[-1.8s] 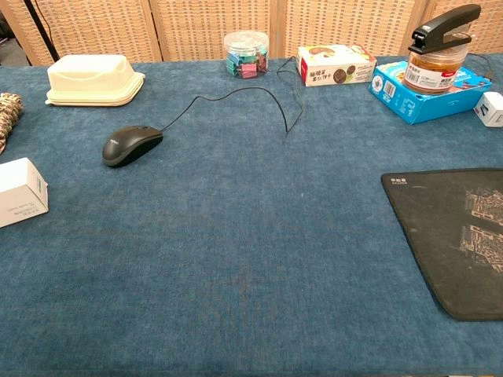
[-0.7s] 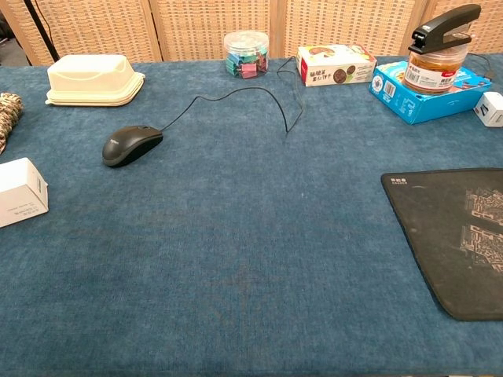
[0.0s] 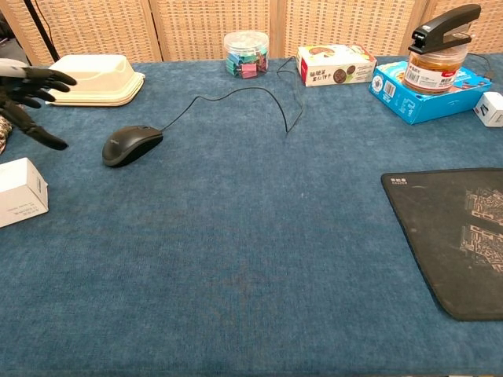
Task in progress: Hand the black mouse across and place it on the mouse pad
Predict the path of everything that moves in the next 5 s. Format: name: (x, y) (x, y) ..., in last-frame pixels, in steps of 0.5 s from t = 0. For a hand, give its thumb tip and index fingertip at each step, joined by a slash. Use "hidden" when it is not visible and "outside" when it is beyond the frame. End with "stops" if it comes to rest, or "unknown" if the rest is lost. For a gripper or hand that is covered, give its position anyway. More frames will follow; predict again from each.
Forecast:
black wired mouse: (132, 146) (132, 146) (132, 146) (132, 146) (136, 138) (181, 132) (243, 152) (287, 180) (300, 190) stops
left robot hand: (65, 146)/(75, 82) (122, 152)/(118, 90) (141, 159)/(134, 100) (143, 154)/(142, 121) (151, 144)/(149, 120) (196, 141)/(196, 113) (258, 164)/(260, 133) (301, 202)/(305, 140) (297, 178)/(302, 86) (181, 113)/(176, 21) outside

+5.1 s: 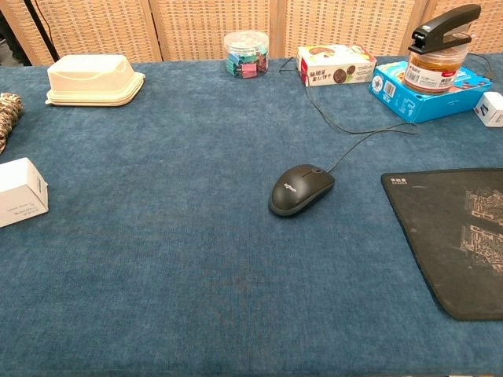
black wired mouse: (302, 190) (302, 190) (302, 190) (302, 190) (302, 190) (301, 191) (304, 183) (367, 161) (454, 163) hidden hidden
right robot hand: outside (435, 194)/(359, 72) (356, 203)/(282, 116) (311, 211)/(245, 150) (313, 217)/(264, 171) (305, 218)/(274, 185) (313, 211)/(281, 180) (377, 190)/(338, 161) (475, 196)/(438, 170) (501, 222)/(501, 197) (501, 234)/(496, 211)

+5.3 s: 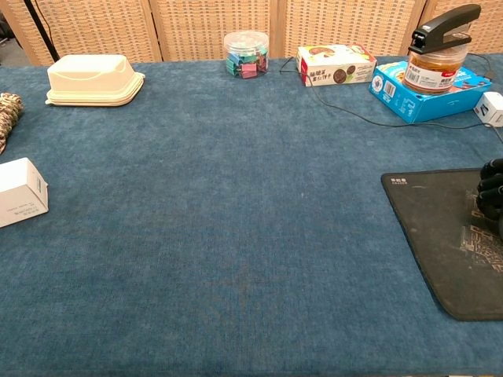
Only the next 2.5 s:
black wired mouse: (501, 223) (499, 223) (490, 217) stops
right robot hand: (501, 241)/(493, 219) (501, 248)/(480, 224) (501, 245)/(456, 199) (501, 224)/(484, 167) outside outside

